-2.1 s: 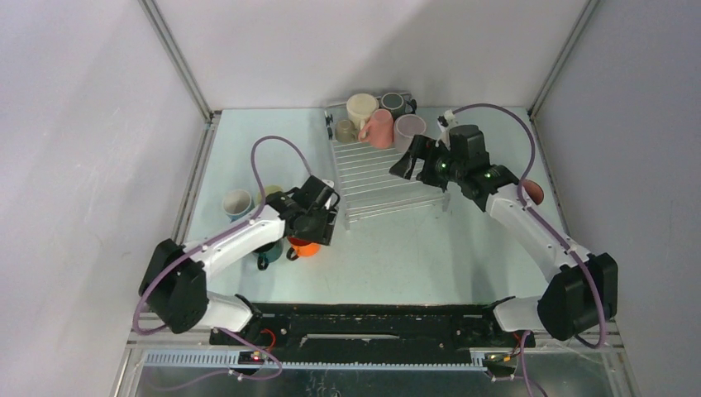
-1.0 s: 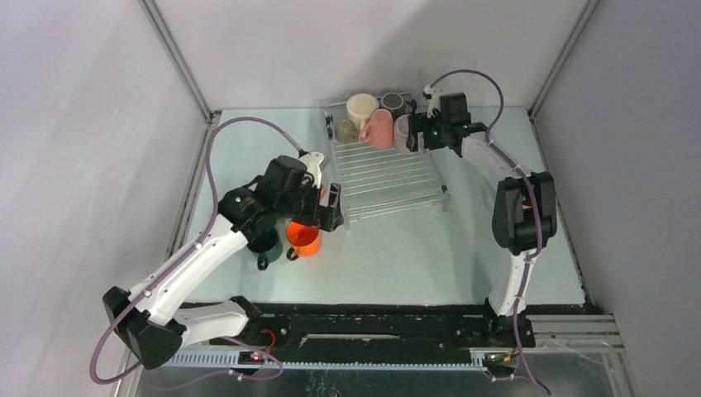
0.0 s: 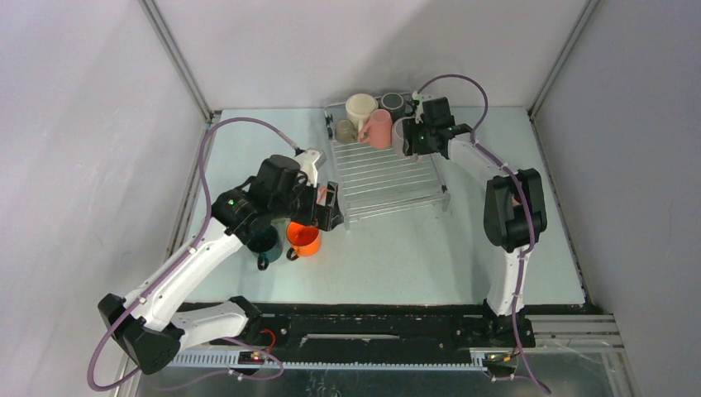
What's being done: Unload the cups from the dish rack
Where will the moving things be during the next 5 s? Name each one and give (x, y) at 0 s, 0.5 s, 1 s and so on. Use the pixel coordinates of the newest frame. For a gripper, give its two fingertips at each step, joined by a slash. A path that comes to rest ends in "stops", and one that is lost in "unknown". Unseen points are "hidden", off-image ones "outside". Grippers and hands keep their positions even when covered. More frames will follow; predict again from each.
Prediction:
pale lilac mug: (407, 135) (409, 135) (412, 136) (416, 140) (409, 133) (393, 136) (376, 138) (367, 135) (362, 134) (358, 132) (358, 128)
robot's left gripper: (313, 209)/(342, 218) (316, 209)/(345, 217) (325, 202)/(353, 206) (335, 191)/(361, 189) (342, 172)/(364, 165) (350, 153)/(364, 141) (355, 141)/(364, 126) (359, 132)/(362, 117) (361, 129)/(361, 116) (362, 128)/(361, 117) (352, 122)/(351, 112)
robot's right gripper: (404, 150)/(421, 148) (409, 155)/(419, 154) (414, 158)/(418, 157) (420, 165)/(424, 165) (412, 154)/(416, 154) (393, 161)/(397, 162) (380, 159)/(382, 160) (369, 158)/(371, 160) (365, 157)/(366, 159) (361, 156)/(362, 157) (363, 151)/(364, 153)

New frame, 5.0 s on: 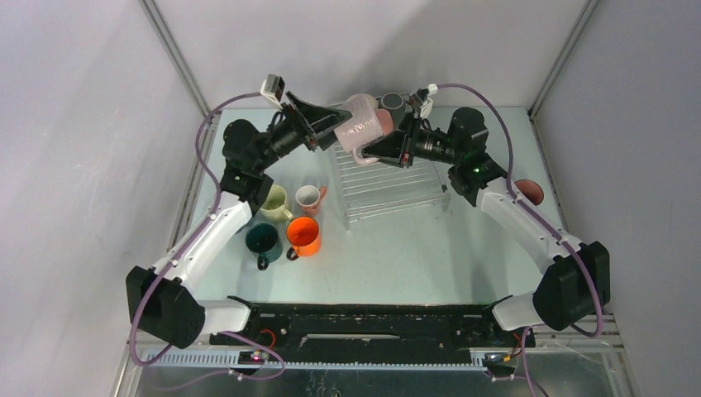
pale lilac mug: (358, 127) (358, 126) (357, 128) (352, 140) (344, 174) (341, 222) (343, 250) (344, 256) stops
robot's left gripper: (352, 122)/(350, 112) (352, 121)/(351, 119) (352, 121)/(352, 121) (352, 127)/(352, 127) (346, 171)/(346, 171) (349, 224)/(349, 224) (358, 257)/(358, 257) (355, 266)/(355, 266) (356, 265)/(356, 265) (346, 258)/(363, 268) (337, 235)/(364, 250)
robot's right gripper: (363, 151)/(364, 153) (362, 151)/(362, 153) (360, 153)/(361, 155) (366, 158)/(376, 166) (395, 167)/(415, 173) (398, 169)/(420, 177) stops

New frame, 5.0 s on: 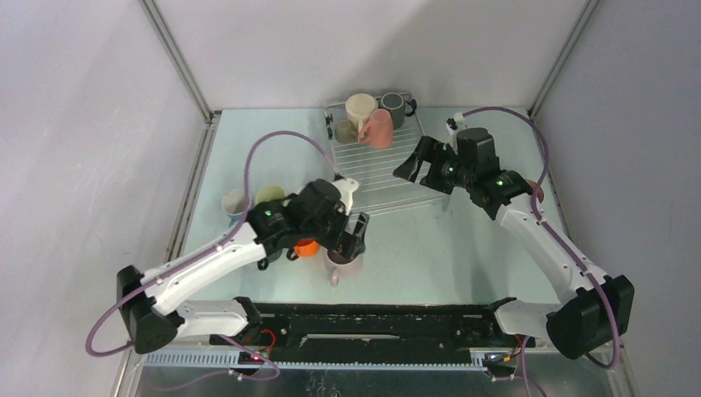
robot's left gripper: (336, 232)/(363, 247) (304, 187)/(332, 191) (301, 188)/(328, 192) (304, 186)/(330, 190) (305, 186)/(330, 190) (306, 186)/(331, 190) stops
robot's right gripper: (396, 172)/(420, 181) (383, 143)/(411, 149) (375, 120)/(404, 122) (369, 111)/(396, 112) (370, 118)/(397, 118) (373, 119)/(395, 119) (374, 128)/(395, 125) (375, 138)/(401, 133) (375, 137)/(402, 136) stops

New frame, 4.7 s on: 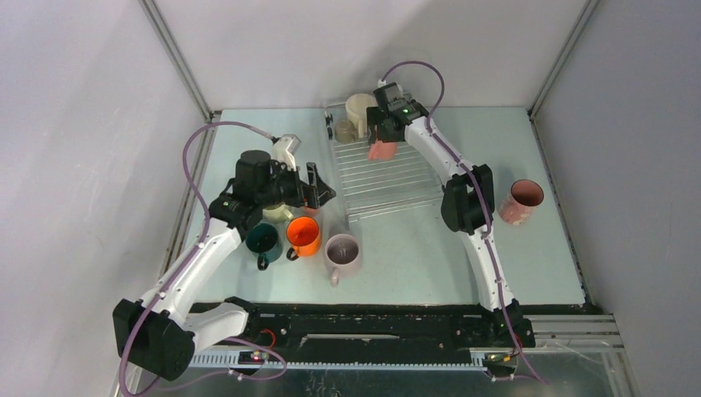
salmon pink mug: (383, 141) (380, 137) (375, 135) (364, 143) (356, 144) (353, 142) (353, 142) (353, 143) (352, 143) (352, 147) (354, 177)
robot's left gripper: (310, 188)/(334, 192) (312, 187)/(335, 191) (322, 174)/(341, 170) (330, 165)/(343, 156) (339, 152)/(342, 144) (342, 142)/(340, 138) (343, 141)/(343, 141) (345, 143)/(345, 143) (345, 140)/(345, 140) (344, 142)/(344, 142) (353, 175)/(353, 175)
robot's right gripper: (375, 140)/(398, 139) (373, 136)/(396, 135) (367, 131)/(391, 133) (359, 138)/(379, 144) (354, 138)/(368, 147) (352, 134)/(361, 145) (353, 135)/(360, 145) (355, 138)/(362, 148) (356, 137)/(365, 148) (371, 136)/(382, 146) (410, 142)/(431, 153)

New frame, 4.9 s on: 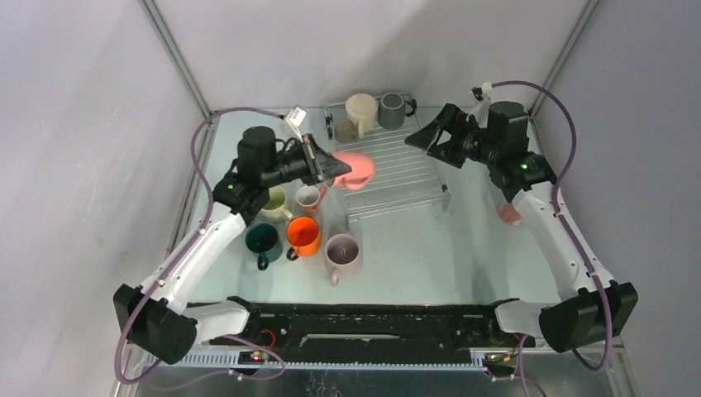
salmon pink mug: (352, 171) (368, 220) (375, 232) (380, 243) (381, 246) stops
robot's left gripper: (351, 168)/(351, 168) (373, 219)/(373, 219) (391, 239)/(391, 239) (392, 249)/(392, 249) (392, 253)/(392, 253) (391, 250)/(398, 256) (388, 236)/(407, 253) (378, 208)/(404, 226) (350, 192)/(378, 204) (330, 182)/(357, 189) (316, 178)/(343, 182)
robot's right gripper: (407, 140)/(427, 151) (422, 153)/(448, 164) (430, 158)/(457, 169) (433, 158)/(461, 171) (434, 159)/(461, 172) (434, 159)/(461, 172) (434, 160)/(460, 172) (430, 161)/(455, 173) (423, 166)/(450, 177) (406, 167)/(435, 175) (389, 151)/(418, 157)

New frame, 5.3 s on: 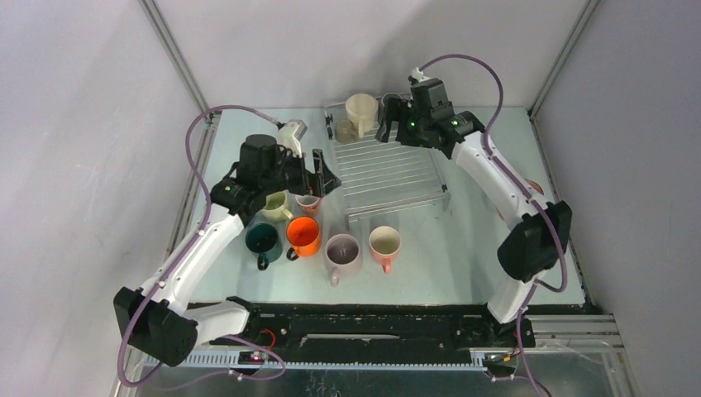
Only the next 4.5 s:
robot's right gripper: (378, 136)/(408, 140) (375, 117)/(403, 117) (384, 107)/(410, 107) (381, 104)/(407, 102) (380, 103)/(406, 102) (381, 105)/(404, 105) (383, 117)/(406, 116) (388, 118)/(405, 117) (383, 103)/(410, 103) (387, 111)/(412, 103)

